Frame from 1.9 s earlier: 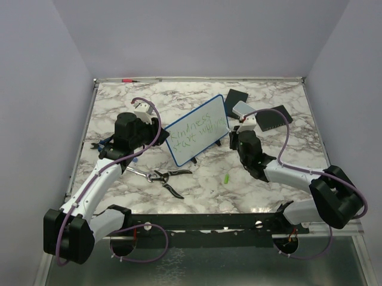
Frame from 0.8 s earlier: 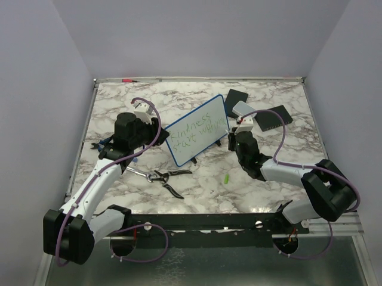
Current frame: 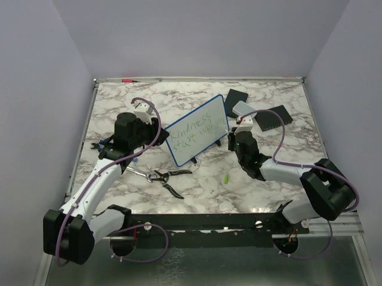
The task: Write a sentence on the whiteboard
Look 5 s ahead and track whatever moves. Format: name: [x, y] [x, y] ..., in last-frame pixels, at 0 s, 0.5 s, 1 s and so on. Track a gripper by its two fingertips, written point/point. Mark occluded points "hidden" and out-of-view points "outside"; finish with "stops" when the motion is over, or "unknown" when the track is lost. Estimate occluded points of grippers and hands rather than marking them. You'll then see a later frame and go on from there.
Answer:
white marker pen: [232, 136] [238, 137] [244, 138] [250, 139] [258, 141] [260, 143] [261, 144] [260, 147] [260, 147] [258, 147] [239, 149]
robot's left gripper: [163, 131]/[169, 132] [157, 130]/[170, 132] [148, 123]/[166, 127] [187, 114]/[203, 124] [219, 166]/[233, 177] [221, 182]/[230, 188] [223, 180]/[230, 185] [223, 179]/[227, 182] [224, 179]/[225, 180] [223, 161]/[223, 162] [200, 152]/[201, 153]
robot's right gripper: [230, 134]/[231, 134] [238, 128]/[239, 128] [248, 130]/[249, 130] [250, 137]/[251, 137] [259, 138]/[261, 139] [261, 140]/[262, 140] [261, 142]/[262, 142] [259, 144]/[261, 145] [259, 145]/[261, 145] [256, 144]/[258, 144] [240, 141]/[241, 140]

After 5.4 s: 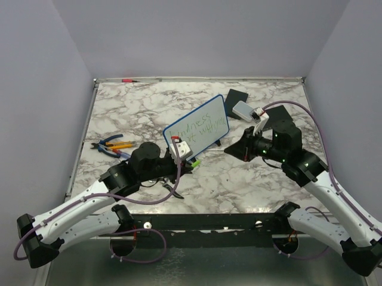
white marker pen: [224, 150] [218, 159] [216, 163] [215, 163] stops
green marker cap: [195, 164] [195, 170] [195, 171] stops
robot's left gripper: [193, 167]/[193, 167] [194, 173]/[194, 174] [192, 173]/[193, 174] stops
robot's right gripper: [226, 149]/[227, 149] [219, 160]/[219, 159] stops

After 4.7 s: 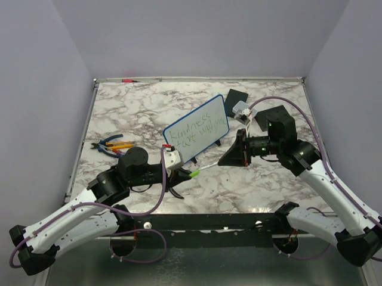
white marker pen: [213, 165] [213, 165] [212, 167] [211, 168] [209, 170] [212, 170] [218, 172] [228, 166] [247, 148] [258, 139] [258, 138]
green marker cap: [194, 173] [194, 173] [194, 174] [194, 175] [193, 177] [194, 179] [196, 182] [198, 185] [202, 186] hidden hidden
robot's left gripper: [191, 176]/[192, 177] [191, 176]/[192, 177] [191, 176]/[192, 177] [191, 176]/[191, 177] [190, 179]/[191, 180] [191, 178]/[192, 179] [193, 184]/[193, 185] [195, 183]/[196, 184] [204, 188]/[205, 188] [204, 188]/[205, 188] [204, 188]/[209, 189]
robot's right gripper: [219, 162]/[219, 161] [220, 162]/[220, 161] [219, 164]/[219, 163] [218, 164]/[219, 164] [216, 166]/[217, 165] [224, 157]/[224, 156] [226, 168]/[226, 167] [227, 162]/[228, 161] [251, 142]/[252, 141] [260, 137]/[262, 137] [261, 137]/[262, 137]

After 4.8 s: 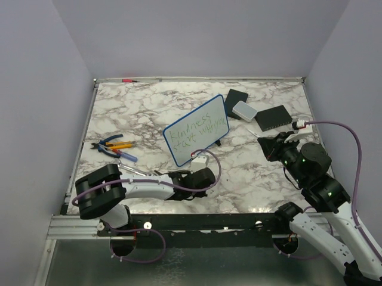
white marker pen: [258, 138] [258, 138] [252, 141] [230, 141] [224, 153] [222, 160] [220, 167] [218, 169] stops
green marker cap: hidden hidden hidden [195, 168] [201, 179] stops
robot's left gripper: [204, 189]/[205, 190] [204, 186]/[210, 188] [200, 183]/[200, 183] [195, 169]/[195, 169] [201, 180]/[201, 180] stops
robot's right gripper: [260, 137]/[262, 137] [261, 137]/[262, 137] [252, 140]/[254, 139] [233, 140]/[233, 140] [229, 150]/[229, 149] [226, 160]/[226, 159] [225, 164]/[225, 164] [225, 166]/[225, 165] stops

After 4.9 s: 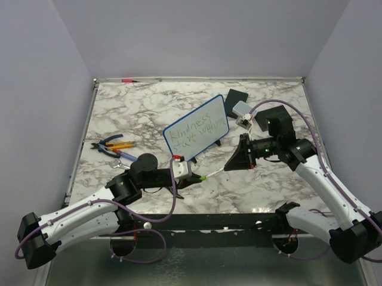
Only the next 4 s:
white marker pen: [217, 172] [217, 171] [213, 173] [207, 177] [201, 182] [209, 177] [220, 174] [219, 180] [218, 181]
green marker cap: [202, 178] [203, 178] [199, 180] [193, 185] [188, 190] [197, 181] [208, 179] stops
robot's left gripper: [202, 179]/[202, 179] [203, 178]/[203, 179] [199, 178]/[199, 178] [193, 184]/[193, 184] [188, 189]/[188, 190] [190, 161]/[195, 172] [175, 137]/[190, 152] [147, 123]/[169, 129] [120, 128]/[142, 125]
robot's right gripper: [225, 168]/[225, 167] [221, 168]/[222, 168] [212, 172]/[213, 171] [204, 178]/[205, 177] [198, 184]/[198, 183] [204, 175]/[205, 174] [219, 176]/[220, 176] [218, 168]/[230, 166] [242, 143]/[259, 146]

